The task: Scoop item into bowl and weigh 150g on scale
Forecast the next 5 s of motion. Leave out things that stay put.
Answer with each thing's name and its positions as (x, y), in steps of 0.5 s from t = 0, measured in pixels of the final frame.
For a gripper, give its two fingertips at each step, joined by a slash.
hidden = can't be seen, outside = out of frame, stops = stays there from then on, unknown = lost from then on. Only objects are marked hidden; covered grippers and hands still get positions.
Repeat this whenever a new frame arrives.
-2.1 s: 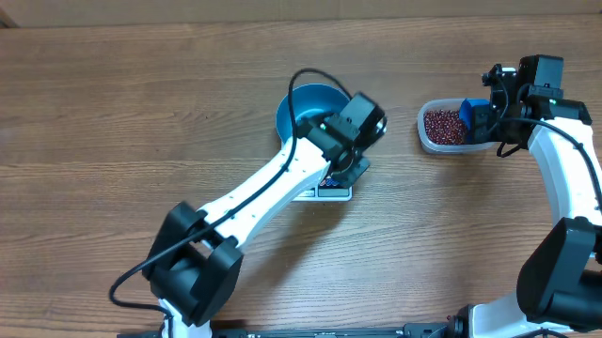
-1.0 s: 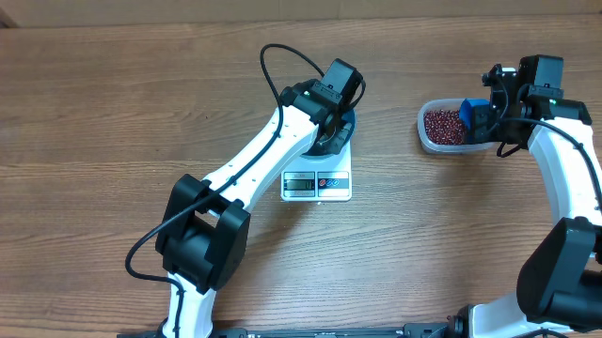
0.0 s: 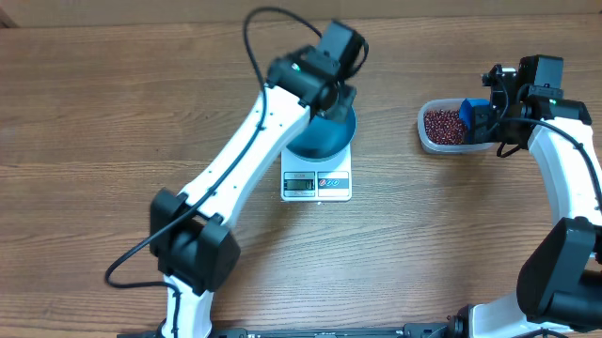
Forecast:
blue measuring scoop: (475, 115) (475, 115) (479, 111) (485, 106) (479, 117) (467, 125) stops
robot's left gripper: (328, 100)/(328, 100) (256, 74)/(256, 74) (177, 63)/(197, 58) (163, 74)/(212, 60) (163, 74)/(212, 60) (162, 74)/(212, 61) (181, 62)/(209, 54) (247, 126)/(272, 128) (277, 158)/(306, 165) (266, 188)/(311, 199) (266, 190)/(307, 202)
robot's right gripper: (477, 126)/(477, 126) (477, 125)/(477, 125) (478, 126)/(478, 126) (494, 111)/(494, 111) (480, 119)/(480, 119) (468, 124)/(468, 124) stops

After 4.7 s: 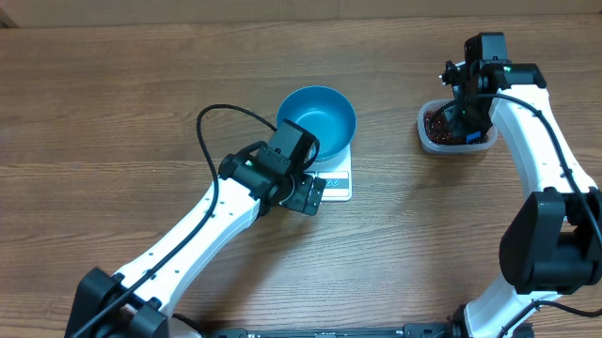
robot's left gripper: (270, 181)/(314, 195) (264, 190)/(306, 202) (268, 190)/(309, 204) stops
robot's right gripper: (463, 124)/(463, 124) (463, 124)/(463, 124) (463, 123)/(463, 123) (463, 123)/(463, 123) (464, 123)/(464, 123) (457, 127)/(457, 127) (453, 129)/(453, 129) (464, 133)/(464, 133) (455, 134)/(455, 134) (466, 131)/(466, 131) (488, 133)/(488, 133)

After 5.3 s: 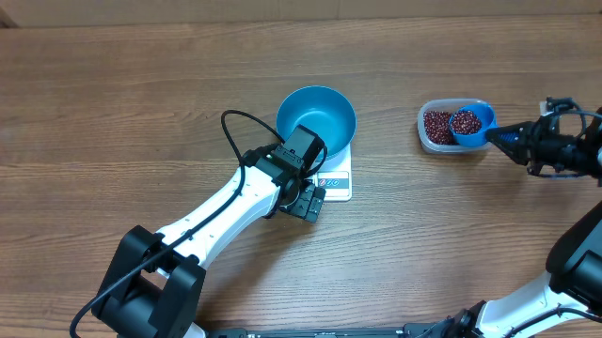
blue measuring scoop: (474, 125) (454, 99) (366, 96) (340, 105) (329, 89) (325, 89) (323, 87) (323, 87) (329, 77) (406, 79) (445, 103)
robot's right gripper: (487, 134)/(487, 134) (468, 105)/(468, 105) (378, 106)/(378, 106) (348, 111)/(348, 111) (340, 98)/(340, 98) (341, 101)/(341, 101) (341, 95)/(341, 95) (338, 95)/(338, 95) (347, 87)/(347, 87) (418, 85)/(418, 85) (482, 109)/(482, 109)

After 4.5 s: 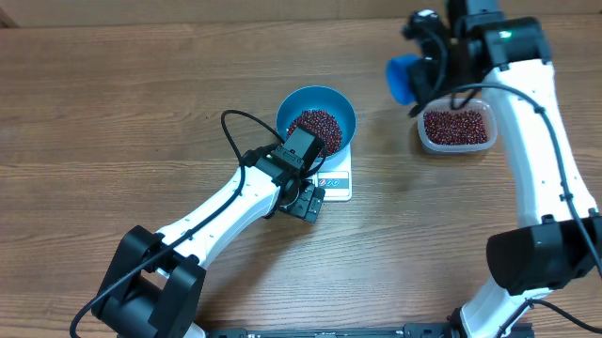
blue measuring scoop: (406, 79) (445, 103) (473, 122) (460, 122) (463, 122) (469, 123) (478, 111) (420, 105) (363, 100) (326, 94) (321, 87)
robot's right gripper: (418, 85)/(418, 85) (482, 109)/(482, 109) (471, 128)/(471, 128) (448, 146)/(448, 146) (447, 144)/(447, 144) (470, 139)/(470, 139) (482, 129)/(482, 129) (425, 98)/(425, 98) (360, 112)/(360, 112) (337, 95)/(337, 95) (337, 94)/(337, 94)

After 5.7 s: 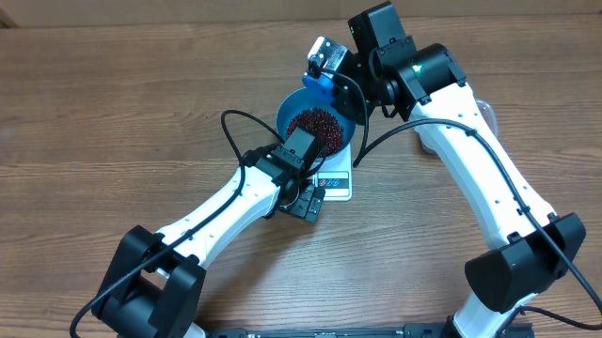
blue measuring scoop: (322, 84) (347, 84) (438, 91) (481, 100) (483, 102) (481, 103) (466, 114) (450, 124) (450, 123) (464, 118) (445, 98)
robot's right gripper: (338, 94)/(338, 94) (361, 92)/(361, 92) (454, 95)/(454, 95) (484, 108)/(484, 108) (485, 104)/(485, 104) (481, 109)/(481, 109) (462, 134)/(462, 134) (445, 138)/(445, 138) (449, 135)/(449, 135) (474, 129)/(474, 129) (456, 98)/(456, 98)

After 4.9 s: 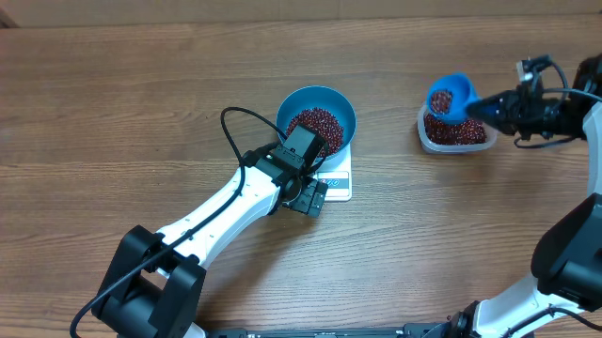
blue measuring scoop: (453, 99) (411, 95) (369, 90) (326, 86) (326, 86) (328, 84) (330, 85) (332, 89) (332, 89) (329, 88) (326, 85)
robot's right gripper: (465, 107)/(465, 107) (396, 82)/(396, 82) (342, 97)/(342, 97) (340, 97)/(340, 97) (341, 97)/(341, 96) (342, 96)/(342, 95) (344, 94)/(344, 94) (346, 99)/(346, 99) (346, 99)/(346, 99) (340, 96)/(340, 96) (340, 96)/(340, 95)

